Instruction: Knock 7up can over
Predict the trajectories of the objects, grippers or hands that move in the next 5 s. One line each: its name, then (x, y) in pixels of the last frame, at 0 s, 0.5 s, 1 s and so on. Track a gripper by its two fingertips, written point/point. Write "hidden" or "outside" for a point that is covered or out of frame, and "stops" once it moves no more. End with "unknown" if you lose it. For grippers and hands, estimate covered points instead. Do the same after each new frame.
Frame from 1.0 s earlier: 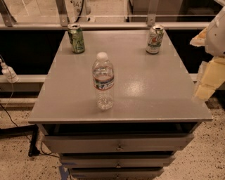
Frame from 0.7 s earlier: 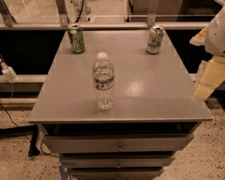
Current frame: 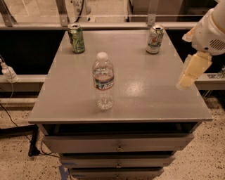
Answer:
silver 7up can: (155, 39) (155, 39) (155, 39) (155, 39) (155, 39) (155, 39) (155, 39) (143, 43) (130, 49) (129, 46) (127, 42)
robot gripper with yellow fingers: (180, 86)/(184, 38) (170, 75)/(181, 34) (163, 66)/(177, 32) (156, 58)/(171, 31) (150, 52)/(163, 29) (148, 52)/(160, 30) (147, 51)/(158, 31) (142, 50)/(152, 30) (137, 52)/(143, 32) (138, 55)/(142, 34) (143, 56)/(146, 34)

